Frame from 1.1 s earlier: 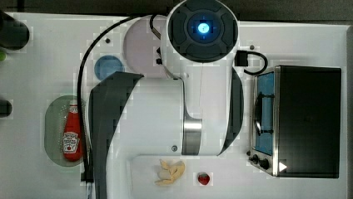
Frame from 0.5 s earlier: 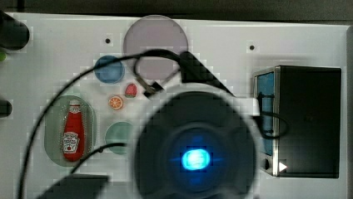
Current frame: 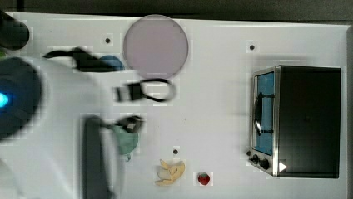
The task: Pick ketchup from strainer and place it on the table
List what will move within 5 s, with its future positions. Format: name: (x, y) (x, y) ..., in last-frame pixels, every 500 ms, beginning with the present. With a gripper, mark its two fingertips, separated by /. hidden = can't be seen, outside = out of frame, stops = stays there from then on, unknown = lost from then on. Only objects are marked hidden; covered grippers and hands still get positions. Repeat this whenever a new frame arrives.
red ketchup bottle: hidden (73, 132) (73, 132) (73, 132) (73, 132) (72, 131) (71, 130) (68, 131) (59, 120) (68, 108) hidden
gripper: (126, 119)/(92, 101) (76, 142)/(44, 136) (49, 143)/(16, 143) (72, 146)/(45, 147) (76, 146)/(51, 146) (84, 144)/(62, 143) (77, 142)/(60, 141) (73, 149)/(54, 146) (61, 138)/(39, 135) (89, 113)/(66, 108) (158, 89)/(137, 79)

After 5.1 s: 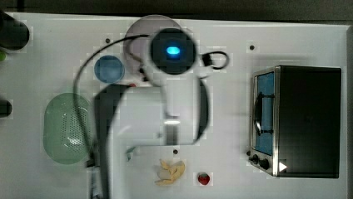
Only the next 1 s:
gripper: (175, 89)/(156, 79) (208, 106)/(191, 95) (198, 120)/(183, 111)

